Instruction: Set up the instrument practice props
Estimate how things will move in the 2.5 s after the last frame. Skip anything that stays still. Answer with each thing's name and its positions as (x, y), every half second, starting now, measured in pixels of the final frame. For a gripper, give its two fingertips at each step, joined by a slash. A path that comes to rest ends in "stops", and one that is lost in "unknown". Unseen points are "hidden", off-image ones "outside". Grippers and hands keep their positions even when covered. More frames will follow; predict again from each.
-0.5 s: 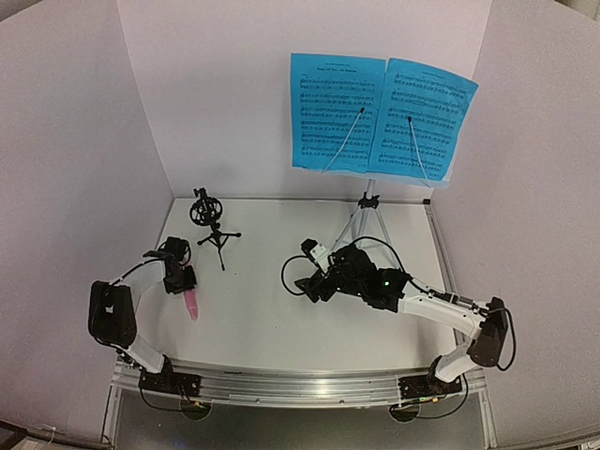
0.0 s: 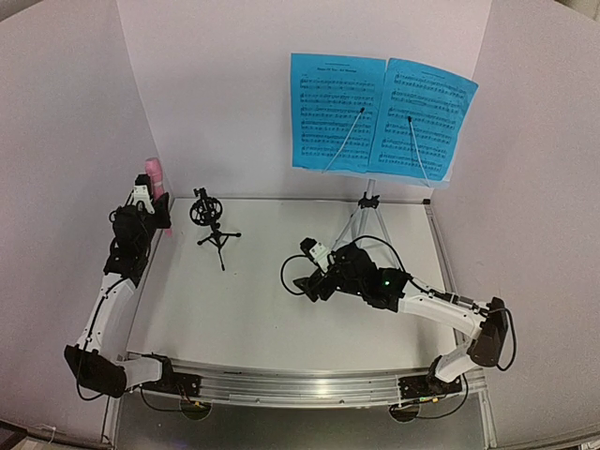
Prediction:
pink toy microphone: (158, 192) (174, 186) (190, 180) (202, 199) (208, 215) (208, 215)
left gripper: (167, 193)/(151, 194) (183, 188)/(167, 189) (199, 182)/(182, 183) (209, 184)/(187, 179) (203, 193)/(173, 185) (186, 226)/(156, 223)
right gripper: (314, 301)/(293, 281) (314, 301)/(294, 281) (314, 301)/(294, 280) (314, 301)/(294, 280) (328, 296)/(312, 276) (384, 283)/(380, 264)

